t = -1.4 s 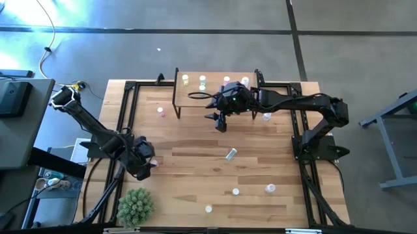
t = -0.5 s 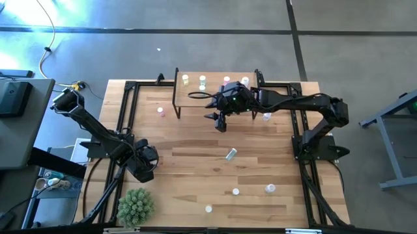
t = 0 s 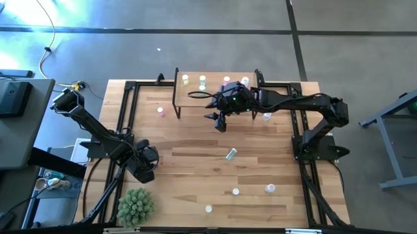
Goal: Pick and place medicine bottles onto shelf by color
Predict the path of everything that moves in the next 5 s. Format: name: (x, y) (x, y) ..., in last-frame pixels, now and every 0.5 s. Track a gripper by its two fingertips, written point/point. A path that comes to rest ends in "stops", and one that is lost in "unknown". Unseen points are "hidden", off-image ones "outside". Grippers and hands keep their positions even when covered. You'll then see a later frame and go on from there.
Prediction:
pink medicine bottle: (156, 163) (168, 154) (181, 145) (189, 138) (191, 136) (193, 134) (195, 133) (196, 131) (196, 131) (197, 125) (195, 119)
robot's left gripper: (157, 161)/(157, 165) (172, 156)/(173, 160) (186, 142)/(187, 147) (192, 132)/(193, 137) (194, 126)/(194, 131) (195, 131)/(195, 136) (195, 130)/(195, 135) (196, 129)/(196, 134) (196, 128)/(196, 134) (193, 122)/(194, 133) (193, 115)/(194, 126)
robot's right gripper: (205, 116)/(206, 109) (212, 132)/(211, 124) (204, 138)/(204, 130) (200, 134)/(200, 126) (199, 126)/(198, 117) (197, 138)/(196, 127) (197, 139)/(196, 128) (196, 137)/(196, 129) (196, 135)/(196, 131) (198, 129)/(198, 125) (196, 122)/(196, 118)

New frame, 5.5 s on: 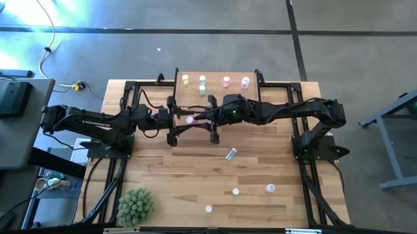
pink medicine bottle: (192, 121) (190, 124) (190, 123) (190, 123) (191, 124) (195, 129) (199, 128) stops
robot's left gripper: (195, 114)/(195, 124) (195, 116)/(195, 127) (195, 120)/(195, 126) (195, 121)/(195, 126) (196, 124)/(195, 129) (199, 129)/(199, 133) (203, 127)/(203, 131) stops
robot's right gripper: (193, 125)/(193, 121) (191, 129)/(191, 125) (192, 129)/(192, 125) (192, 128)/(192, 122) (200, 126)/(201, 117) (200, 120)/(201, 110) (200, 132)/(200, 123) stops

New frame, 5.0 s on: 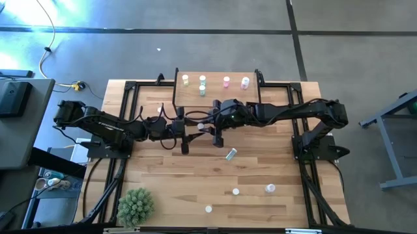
pink medicine bottle: (201, 127) (210, 112) (217, 102) (222, 98) (224, 95) (225, 94) stops
robot's left gripper: (204, 124)/(205, 132) (202, 117)/(204, 128) (200, 116)/(203, 127) (199, 115)/(202, 126) (199, 115)/(202, 125) (198, 114)/(202, 125) (198, 114)/(202, 125) (198, 114)/(202, 125) (198, 114)/(202, 125) (198, 115)/(201, 125) (194, 110)/(197, 120)
robot's right gripper: (200, 130)/(200, 125) (206, 119)/(207, 114) (223, 98)/(224, 93) (226, 98)/(228, 94) (220, 92)/(222, 89) (221, 93)/(223, 90) (223, 92)/(225, 89) (223, 92)/(225, 89) (222, 93)/(226, 88) (226, 90)/(229, 85) (228, 96)/(232, 91)

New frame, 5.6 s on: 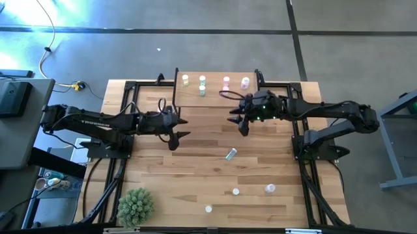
yellow medicine bottle: (235, 191) (235, 191) (235, 191) (235, 191) (235, 191) (235, 191) (235, 191) (235, 191) (235, 191) (235, 191) (228, 186)
robot's left gripper: (188, 123)/(190, 132) (187, 134)/(189, 144) (188, 145)/(190, 155) (191, 154)/(191, 164) stops
robot's right gripper: (228, 119)/(229, 113) (231, 135)/(233, 129) (239, 150)/(240, 144) (243, 164)/(244, 157) (249, 181)/(249, 174) (250, 195)/(250, 187) (243, 196)/(244, 189) (240, 197)/(241, 187) (236, 197)/(238, 187) (233, 198)/(235, 188) (233, 196)/(234, 190)

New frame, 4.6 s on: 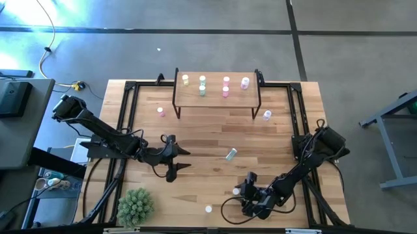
yellow medicine bottle: (235, 191) (226, 185) (218, 179) (209, 170) (200, 151) (197, 140) (196, 136) (196, 134) stops
robot's left gripper: (191, 155)/(191, 165) (191, 154)/(191, 165) (191, 154)/(191, 165) (192, 153)/(192, 164) (196, 141)/(197, 152) (197, 133)/(198, 143) (197, 128)/(198, 137) (197, 128)/(198, 138) stops
robot's right gripper: (233, 198)/(235, 188) (234, 195)/(234, 191) (227, 192)/(228, 189) (205, 175)/(206, 172) (199, 156)/(199, 152) (196, 144)/(197, 141) (196, 141)/(196, 138) (196, 138)/(196, 135) (196, 138)/(196, 135) (196, 138)/(196, 135) (197, 139)/(198, 132)

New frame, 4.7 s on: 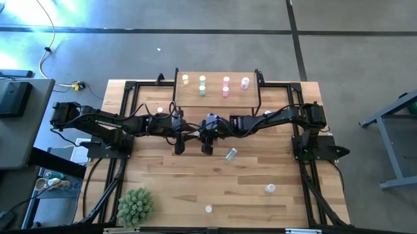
yellow medicine bottle: (195, 133) (196, 130) (190, 111) (185, 92) stops
robot's left gripper: (198, 132)/(198, 136) (197, 127)/(198, 131) (196, 107)/(198, 112) (184, 86)/(187, 89) (183, 85)/(187, 88) (184, 87)/(187, 89) (184, 88)/(187, 90) (183, 88)/(187, 90) (183, 89)/(188, 93) (181, 85)/(188, 90) (183, 85)/(188, 91)
robot's right gripper: (195, 139)/(196, 135) (200, 138)/(202, 130) (206, 129)/(208, 121) (208, 126)/(210, 118) (208, 126)/(210, 118) (208, 126)/(210, 118) (208, 126)/(210, 118) (208, 126)/(210, 118) (208, 126)/(210, 118) (208, 126)/(210, 118) (217, 122)/(219, 113)

